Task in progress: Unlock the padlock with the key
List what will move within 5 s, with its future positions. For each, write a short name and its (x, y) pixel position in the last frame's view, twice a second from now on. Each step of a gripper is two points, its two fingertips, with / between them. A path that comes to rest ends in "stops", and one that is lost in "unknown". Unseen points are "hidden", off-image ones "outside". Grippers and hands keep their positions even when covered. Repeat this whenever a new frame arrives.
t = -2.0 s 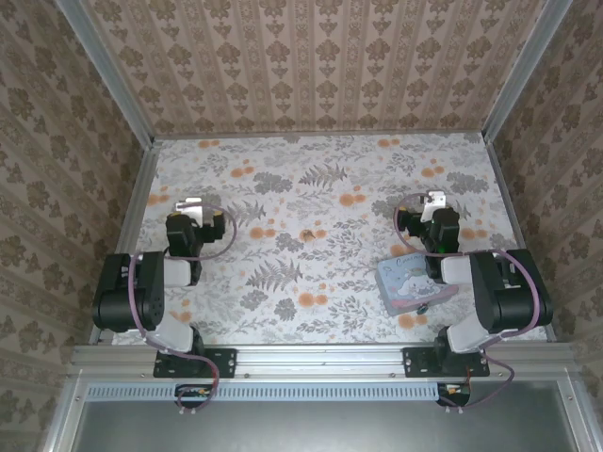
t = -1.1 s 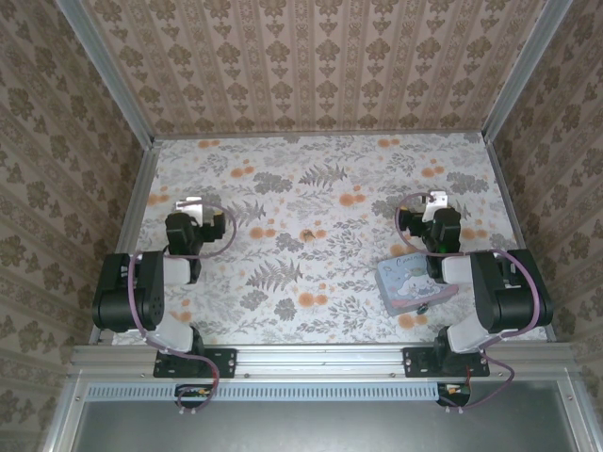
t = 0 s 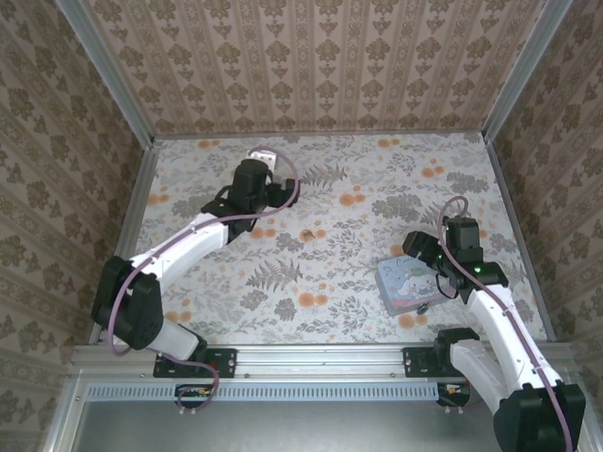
light blue tin box: (416, 282) (416, 282) (416, 282) (404, 266) (389, 246) (373, 226) (368, 220) (365, 216) stops
small teal padlock: (422, 309) (422, 309) (422, 309) (407, 293) (388, 272) (368, 252) (364, 245) (362, 241) stops
robot's left gripper: (259, 178)/(292, 183) (312, 220)/(342, 225) (349, 262)/(378, 263) (374, 272)/(401, 268) (373, 254)/(398, 244) (349, 211)/(370, 198) (332, 195)/(353, 182) (331, 204)/(353, 192) (322, 177)/(343, 167) (301, 172)/(325, 166) (246, 199)/(270, 185)
robot's right gripper: (410, 241)/(435, 254) (433, 247)/(460, 266) (429, 247)/(451, 268) (428, 245)/(446, 264) (431, 236)/(441, 249) (400, 204)/(408, 218) (383, 190)/(390, 204) (382, 184)/(394, 207) (410, 174)/(433, 194) (407, 164)/(433, 178) (305, 205)/(325, 206)

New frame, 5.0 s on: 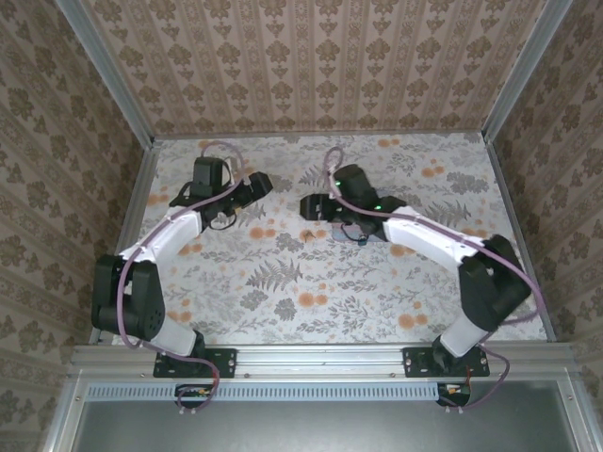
small keys on a ring: (308, 235) hidden hidden hidden hidden hidden hidden hidden (293, 236) stops
robot's left gripper: (246, 200)/(269, 186) (239, 207)/(261, 192) (239, 209)/(261, 193) (238, 210)/(260, 194) (238, 211)/(259, 194) (238, 215)/(259, 198) (239, 215)/(259, 198) (239, 215)/(259, 198) (254, 210)/(272, 191) (239, 209)/(256, 188) (232, 224)/(248, 201)
robot's right gripper: (304, 206)/(324, 207) (294, 226)/(307, 227) (297, 230)/(312, 232) (298, 237)/(312, 239) (297, 236)/(311, 238) (300, 237)/(311, 237) (306, 236)/(308, 236) (303, 235)/(304, 235) (301, 221)/(302, 221) (283, 221)/(300, 223) (287, 228)/(303, 231)

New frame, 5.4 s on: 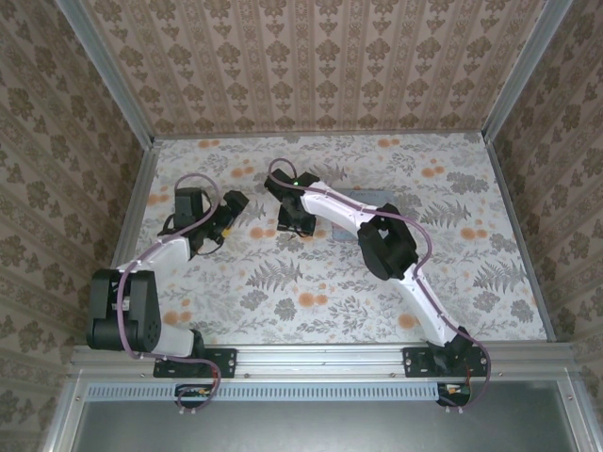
small keys on a ring: (293, 236) (293, 236) hidden (300, 247) (318, 221) (340, 203) (349, 193) (344, 192) (340, 193) stops
robot's left gripper: (231, 225)/(246, 202) (230, 225)/(245, 203) (230, 226)/(245, 203) (235, 224)/(251, 203) (269, 209)/(286, 190) (309, 203)/(318, 183) (335, 197)/(336, 178) (341, 199)/(340, 182) (343, 194)/(341, 179) (343, 193)/(341, 178) (334, 196)/(332, 181)
robot's right gripper: (288, 230)/(304, 233) (293, 232)/(304, 234) (296, 233)/(296, 233) (298, 240)/(298, 240) (313, 214)/(313, 214) (343, 198)/(344, 198) (352, 190)/(352, 190) (344, 188)/(344, 188) stops

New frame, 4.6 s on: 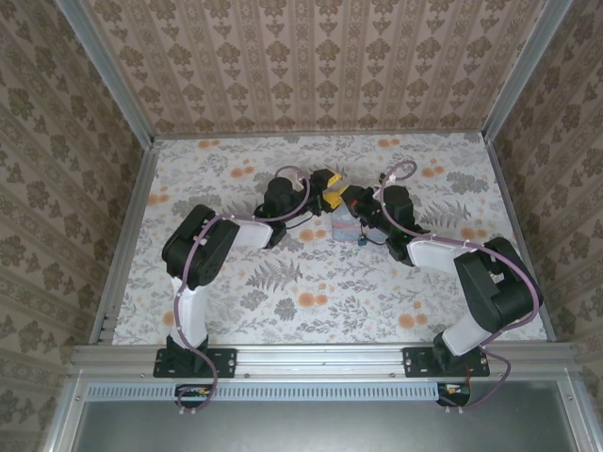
small keys on a ring: (339, 193) (338, 188) (336, 188) (336, 190) (336, 193) (336, 195) (336, 194) (333, 189) (328, 183) (325, 169) (326, 184)
robot's left gripper: (341, 192)/(339, 177) (334, 197)/(333, 181) (340, 197)/(336, 180) (341, 195)/(338, 180) (339, 196)/(336, 182) (338, 196)/(336, 185) (337, 194)/(335, 187) (335, 195)/(334, 194) (332, 194)/(332, 194) (322, 164)/(322, 164) (324, 174)/(324, 174)
robot's right gripper: (341, 191)/(341, 191) (342, 188)/(342, 188) (336, 184)/(336, 184) (336, 189)/(336, 189) (337, 192)/(337, 192) (338, 193)/(338, 193) (339, 193)/(340, 193) (341, 193)/(341, 194) (346, 187)/(349, 198) (365, 187)/(370, 197) (361, 188)/(366, 196)

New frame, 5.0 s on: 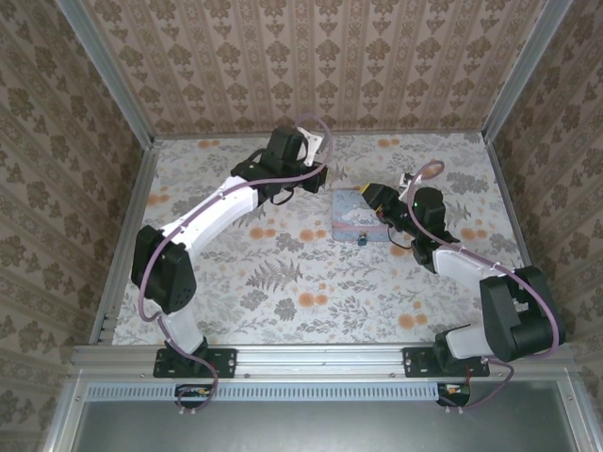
small keys on a ring: (326, 184) hidden (331, 187) (343, 181) (342, 182) (342, 185) (343, 189) (344, 193) hidden hidden hidden
robot's left gripper: (325, 174)/(325, 174) (323, 182)/(323, 182) (330, 179)/(330, 179) (340, 175)/(340, 175) (342, 175)/(342, 175) (343, 175)/(343, 175) (338, 173)/(347, 174) (329, 180)/(339, 172) (342, 203)/(353, 193) (348, 206)/(354, 200) (350, 203)/(351, 202)
robot's right gripper: (361, 188)/(366, 196) (358, 181)/(362, 187) (354, 179)/(357, 185) (347, 177)/(349, 183) (342, 180)/(343, 185) (340, 183)/(340, 185) (340, 188)/(340, 188) (342, 199)/(342, 199) (347, 210)/(347, 209) stops

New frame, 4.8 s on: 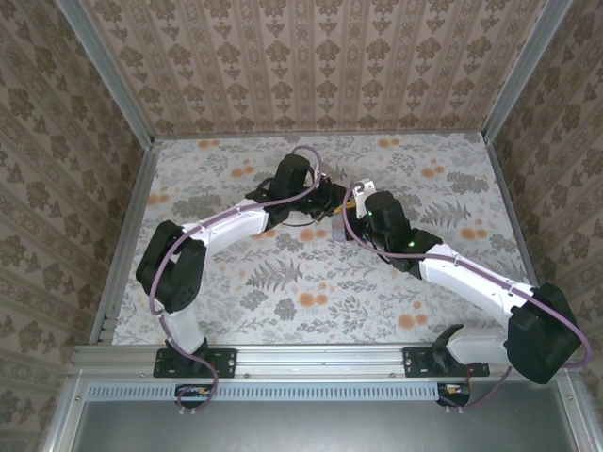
robot's left gripper: (350, 204)/(352, 202) (348, 201)/(348, 201) (335, 180)/(335, 180) (334, 155)/(334, 155) (336, 151)/(336, 151) (338, 151)/(338, 151) (340, 152)/(340, 152) (340, 153)/(340, 153) (340, 152)/(340, 152) (338, 158)/(338, 158) (320, 157)/(327, 154)
robot's right gripper: (345, 209)/(346, 209) (345, 207)/(358, 203) (364, 183)/(372, 187) (355, 169)/(356, 173) (347, 166)/(347, 170) (339, 166)/(339, 169) (338, 162)/(338, 165) (336, 163)/(336, 165) (335, 165)/(335, 165) (336, 169)/(336, 170) (345, 167)/(345, 167)

